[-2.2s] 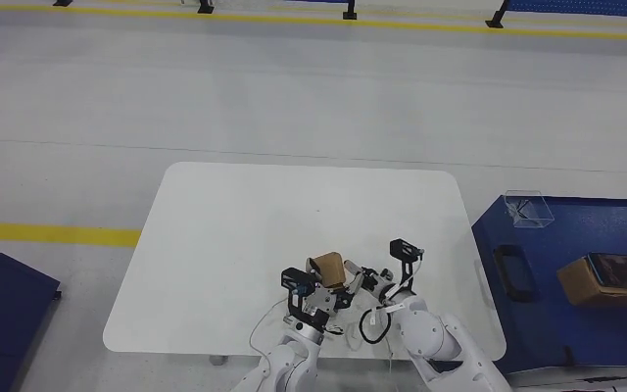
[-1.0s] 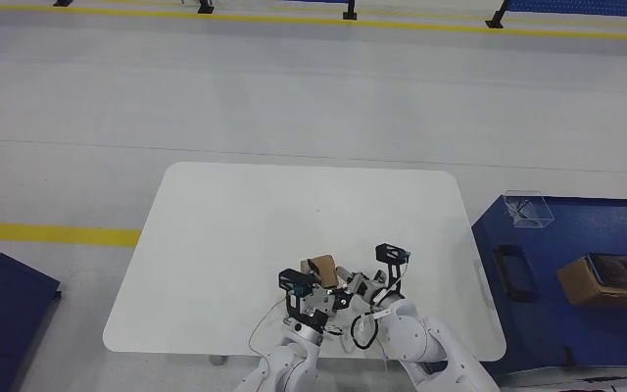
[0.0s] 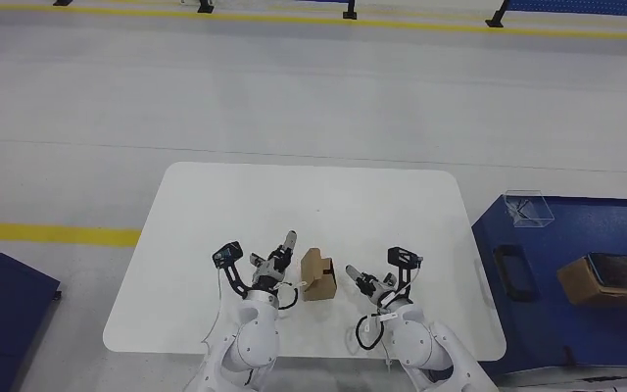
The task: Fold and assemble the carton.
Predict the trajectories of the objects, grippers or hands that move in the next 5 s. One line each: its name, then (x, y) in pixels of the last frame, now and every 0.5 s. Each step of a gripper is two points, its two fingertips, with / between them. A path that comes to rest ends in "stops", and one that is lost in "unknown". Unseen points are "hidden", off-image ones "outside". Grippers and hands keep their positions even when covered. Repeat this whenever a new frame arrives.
robot's left gripper: (263, 254)/(297, 232) (264, 272)/(295, 245) (279, 281)/(313, 261) (286, 280)/(320, 262) (290, 282)/(326, 265) (297, 281)/(327, 267) (299, 280)/(329, 266) (302, 282)/(331, 268) stops

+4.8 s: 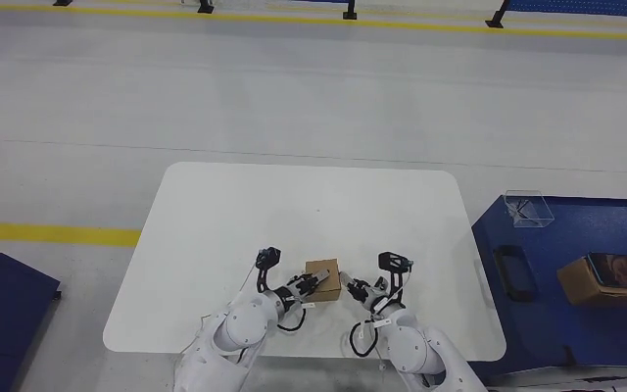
robot's left gripper: (304, 284)/(330, 271) (301, 285)/(331, 270) (298, 275)/(321, 256) (287, 249)/(324, 274) (296, 262)/(335, 300) (306, 266)/(333, 319) (299, 266)/(319, 321) (297, 264)/(319, 317) (301, 269)/(316, 304) (302, 260)/(321, 287) (305, 270)/(322, 282)
robot's right gripper: (336, 274)/(376, 285) (334, 276)/(375, 287) (330, 278)/(371, 288) (366, 261)/(392, 282) (366, 261)/(392, 282) (360, 261)/(391, 281) (332, 258)/(375, 268) (313, 244)/(355, 255) (344, 243)/(381, 259) (400, 237)/(426, 259) (387, 247)/(410, 266)

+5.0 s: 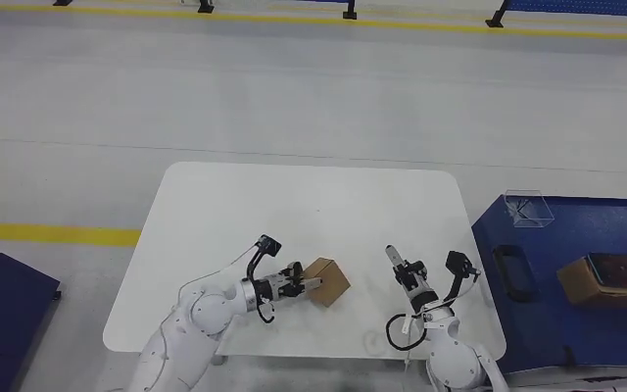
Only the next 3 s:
small brown cardboard carton: (326, 281) (339, 274) (344, 272) (345, 272) (347, 270) stops
robot's left gripper: (305, 270)/(322, 282) (276, 246)/(318, 274) (335, 250)/(349, 263) (353, 261)/(354, 262) (356, 258)/(357, 258) (361, 252)/(362, 252) (342, 235)/(364, 250)
robot's right gripper: (387, 247)/(410, 266) (377, 251)/(403, 269) (399, 244)/(423, 272) stops

